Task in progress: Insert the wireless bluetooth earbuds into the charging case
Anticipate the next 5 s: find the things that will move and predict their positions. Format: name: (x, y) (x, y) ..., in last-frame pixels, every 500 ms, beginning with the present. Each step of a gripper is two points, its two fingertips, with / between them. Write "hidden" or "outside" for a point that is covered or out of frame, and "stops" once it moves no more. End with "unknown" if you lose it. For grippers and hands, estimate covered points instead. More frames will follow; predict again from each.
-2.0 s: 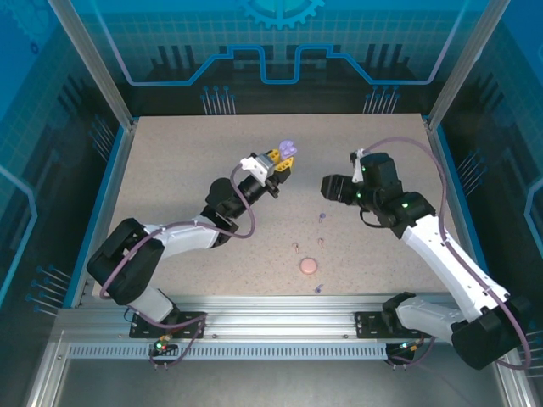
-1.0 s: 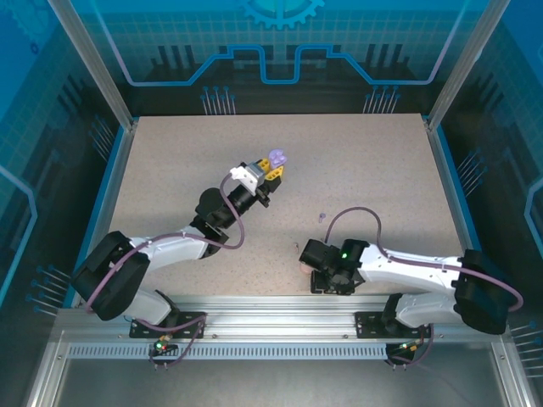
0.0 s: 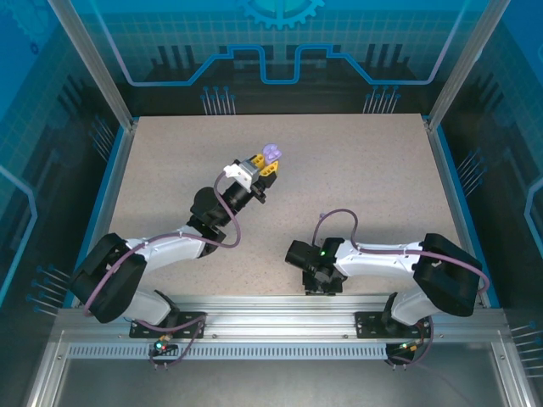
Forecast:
robot's right gripper: (313, 290)/(323, 291) (319, 286)/(322, 287) (323, 231)/(326, 232) (296, 219)/(298, 219) (289, 221)/(294, 221) (286, 222)/(298, 223) (276, 220)/(288, 221) (280, 210)/(292, 210) (281, 220)/(292, 217) (283, 221)/(291, 218) (287, 220)/(290, 219)

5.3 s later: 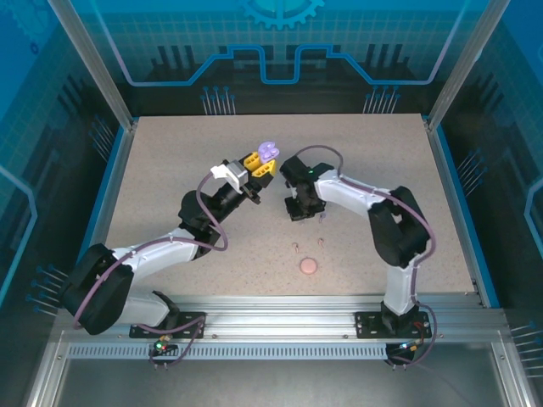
purple charging case: (268, 152) (276, 153) (286, 153) (289, 152) (289, 150) (290, 151) (290, 151) (290, 152) (290, 151) (289, 149) (288, 147)
purple earbud: (302, 220) hidden hidden hidden hidden hidden hidden hidden (292, 156) stops
robot's left gripper: (268, 155)/(272, 159) (276, 156)/(280, 161) (286, 154)/(290, 160) (289, 154)/(293, 160) (290, 153)/(293, 159) (289, 153)/(293, 159) (290, 154)/(294, 159) (290, 154)/(294, 160) (289, 153)/(293, 158) stops
robot's right gripper: (298, 216)/(300, 216) (312, 158)/(315, 158) (321, 133)/(324, 132) (298, 141)/(301, 140) (293, 147)/(295, 145) (291, 148)/(293, 146) (295, 148)/(296, 147) (291, 150)/(293, 149) (293, 155)/(294, 154) (286, 163)/(298, 156) (285, 151)/(306, 138)

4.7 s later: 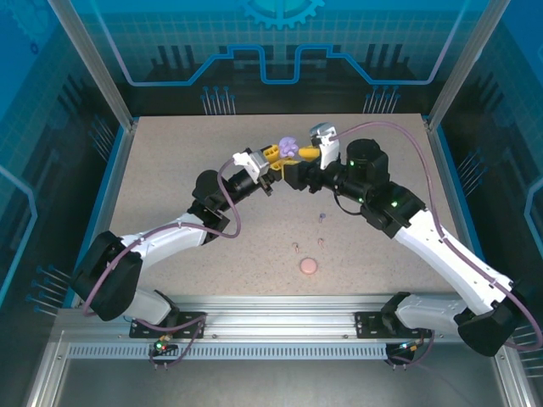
purple charging case: (288, 148) (288, 147) (288, 146) (287, 146) (285, 146) (283, 147) (279, 149) stops
purple earbud: (291, 153) (291, 153) (290, 152) (290, 152) (288, 152) (287, 152) (282, 153) stops
robot's left gripper: (286, 150)/(290, 155) (286, 149)/(290, 154) (286, 149)/(290, 154) (287, 150)/(291, 155) (287, 150)/(291, 155) (280, 150)/(284, 155) (276, 152)/(280, 156) stops
robot's right gripper: (283, 163)/(300, 152) (297, 140)/(317, 132) (308, 152)/(309, 152) (294, 153)/(294, 152) (289, 152)/(289, 152) (332, 168)/(349, 172) (321, 202)/(338, 208) (314, 204)/(328, 209) (317, 211)/(329, 215) (318, 214)/(327, 217) (320, 214)/(323, 215)

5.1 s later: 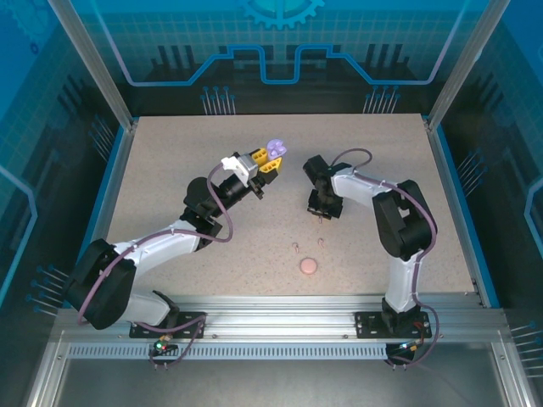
purple charging case: (277, 149) (277, 149) (280, 147) (295, 144) (300, 144) stops
purple earbud: (280, 153) (280, 153) (283, 151) (298, 149) (303, 148) stops
robot's left gripper: (274, 152)/(279, 157) (275, 152)/(279, 157) (278, 150)/(282, 155) (294, 145)/(297, 151) (301, 147)/(304, 153) stops
robot's right gripper: (321, 215)/(323, 215) (320, 196)/(322, 196) (328, 154)/(331, 155) (330, 124)/(333, 124) (318, 130)/(320, 130) (308, 136)/(309, 136) (307, 138)/(309, 138) (310, 140)/(312, 140) (312, 138)/(314, 138) stops

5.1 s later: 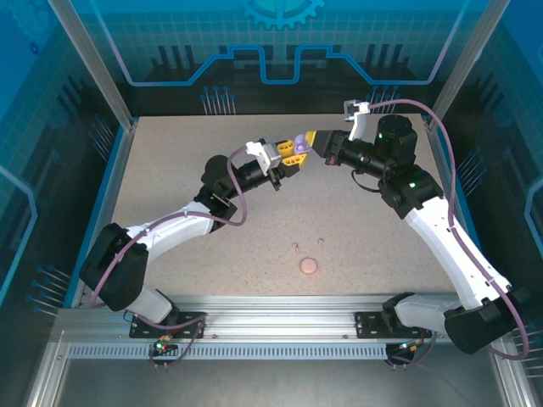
purple charging case: (302, 144) (304, 145) (304, 145) (304, 145) (305, 152) (305, 156) (304, 160) (297, 171) (293, 178) stops
robot's left gripper: (302, 147)/(305, 153) (303, 148)/(306, 154) (303, 149)/(306, 154) (303, 148)/(306, 153) (304, 154)/(306, 160) (304, 156)/(307, 161) (306, 161)/(310, 164) (293, 173)/(296, 172) (289, 182)/(296, 178) (268, 178)/(280, 171) (242, 174)/(263, 165)
robot's right gripper: (310, 135)/(311, 135) (310, 141)/(311, 140) (306, 144)/(315, 143) (317, 125)/(333, 125) (299, 127)/(312, 129) (305, 140)/(316, 141) (332, 148)/(350, 154) (329, 186)/(348, 193) (319, 198)/(341, 203) (310, 220)/(334, 221) (307, 253)/(331, 254)

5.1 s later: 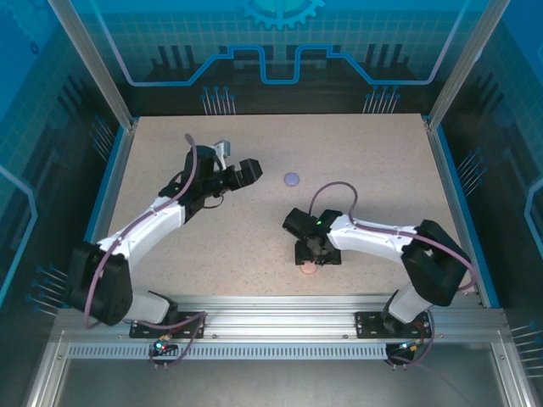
pink charging case: (308, 266) (308, 267) (308, 268) (307, 268) (303, 266) (300, 264) (266, 221) (255, 203) (252, 195) stops
robot's left gripper: (238, 177)/(259, 168) (218, 179)/(241, 170) (219, 179)/(242, 172) (220, 177)/(243, 171) (220, 176)/(243, 169) (220, 174)/(243, 167) (210, 177)/(227, 163) (219, 199)/(232, 184) (239, 208)/(251, 201) (240, 205)/(251, 200) (245, 199)/(251, 197)
robot's right gripper: (305, 259)/(329, 259) (299, 263)/(322, 262) (298, 263)/(321, 261) (299, 266)/(320, 265) (300, 267)/(314, 266) (292, 260)/(305, 260) (259, 216)/(271, 218) (250, 198)/(260, 203) (247, 189)/(256, 195) stops

